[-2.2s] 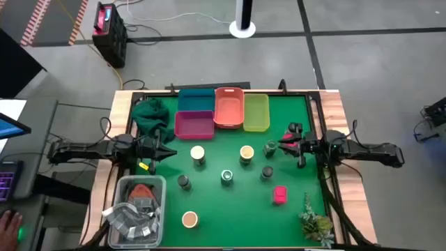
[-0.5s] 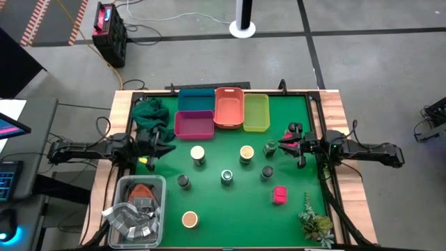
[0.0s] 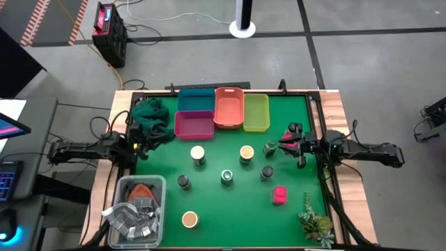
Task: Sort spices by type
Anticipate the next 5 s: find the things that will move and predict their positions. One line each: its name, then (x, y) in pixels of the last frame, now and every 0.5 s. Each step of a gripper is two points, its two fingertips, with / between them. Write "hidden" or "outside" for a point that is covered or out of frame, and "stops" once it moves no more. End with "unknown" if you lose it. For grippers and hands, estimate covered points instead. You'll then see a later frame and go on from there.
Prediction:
spice jar with wooden lid: (198, 155) (198, 155) (198, 155) (198, 155) (198, 155) (198, 155) hidden hidden hidden hidden (196, 89)
robot's left gripper: (171, 136)/(171, 136) (170, 127)/(170, 127) (167, 116)/(167, 116) (185, 123)/(185, 123) (193, 137)/(198, 146) (200, 145)/(204, 158) (198, 144)/(203, 159) (197, 147)/(202, 161) (199, 151)/(204, 161) (202, 128)/(208, 138) (193, 94)/(201, 101)
robot's right gripper: (278, 147)/(278, 141) (287, 137)/(285, 132) (306, 125)/(301, 121) (284, 125)/(285, 121) (276, 133)/(279, 124) (276, 138)/(280, 127) (275, 139)/(279, 128) (274, 138)/(278, 128) (274, 138)/(278, 128) stops

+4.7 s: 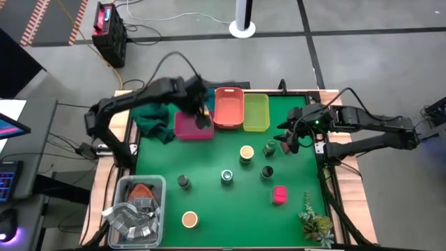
spice jar with wooden lid: hidden (196, 89) (189, 98) hidden hidden hidden (189, 98) stops
robot's left gripper: (200, 111)/(207, 119) (192, 90)/(200, 96) (186, 91)/(194, 100) (192, 82)/(202, 94) (202, 153)/(206, 171) (197, 199)/(197, 221) (197, 212)/(196, 234) (192, 209)/(191, 229) (194, 209)/(194, 225) (205, 195)/(207, 208) (203, 132)/(207, 143)
robot's right gripper: (273, 138)/(277, 127) (266, 139)/(271, 129) (255, 133)/(261, 123) (266, 135)/(271, 125) (275, 138)/(278, 125) stops

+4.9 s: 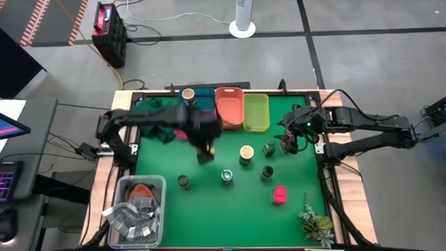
robot's left gripper: (204, 144)/(208, 155) (200, 94)/(206, 103) (200, 90)/(204, 99) (197, 93)/(200, 103) (195, 90)/(200, 103) (216, 95)/(221, 108) (248, 134)/(252, 149) (251, 139)/(256, 154) (250, 143)/(252, 158) stops
robot's right gripper: (274, 137)/(277, 124) (271, 129)/(276, 118) (264, 126)/(271, 116) (263, 127)/(270, 118) (263, 127)/(270, 118) (270, 128)/(277, 119) (279, 126)/(286, 116) (283, 130)/(289, 120) stops

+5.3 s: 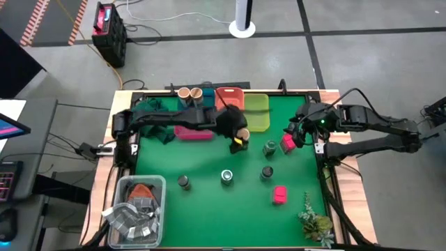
spice jar with wooden lid: (242, 137) (225, 111) (214, 96) (211, 98) (208, 101) stops
robot's left gripper: (245, 131)/(248, 142) (227, 104)/(233, 114) (209, 83)/(217, 92) (209, 91)/(217, 99) (207, 87)/(218, 97) (212, 106)/(223, 115) (202, 117)/(209, 121) (205, 140)/(207, 144) (201, 154)/(202, 158) (202, 166)/(199, 169) (225, 180)/(225, 186)

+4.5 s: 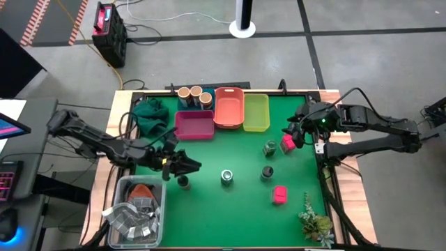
black-capped jar of brown spice: (184, 183) (184, 183) (184, 183) (184, 183) (184, 183) hidden hidden hidden hidden hidden (184, 122)
robot's left gripper: (202, 166)/(199, 169) (225, 180)/(225, 186) (232, 186)/(235, 194) (194, 168)/(199, 178) (188, 171)/(194, 184) (182, 172)/(186, 185) (178, 176)/(181, 189) (181, 174)/(184, 183) (189, 150)/(193, 157) (184, 122)/(189, 128) (181, 122)/(184, 128)

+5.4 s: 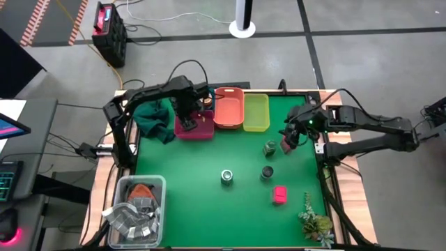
black-capped jar of pale spice: hidden hidden hidden hidden hidden hidden hidden (256, 109) (247, 110) (241, 117) (240, 117)
robot's left gripper: (179, 117)/(185, 127) (190, 101)/(197, 112) (191, 100)/(199, 112) (191, 100)/(199, 112) (191, 100)/(199, 112) (193, 100)/(200, 111) (218, 96)/(222, 109) (239, 97)/(242, 113) (246, 101)/(248, 117) (242, 107)/(244, 122) (243, 112)/(244, 125)
robot's right gripper: (279, 131)/(285, 121) (289, 125)/(297, 117) (288, 127)/(297, 120) (286, 129)/(297, 120) (285, 131)/(295, 124) (287, 130)/(294, 125) (274, 112)/(281, 106) (258, 108)/(262, 102) (251, 113)/(255, 106) (248, 120)/(249, 109) (248, 121)/(249, 110)

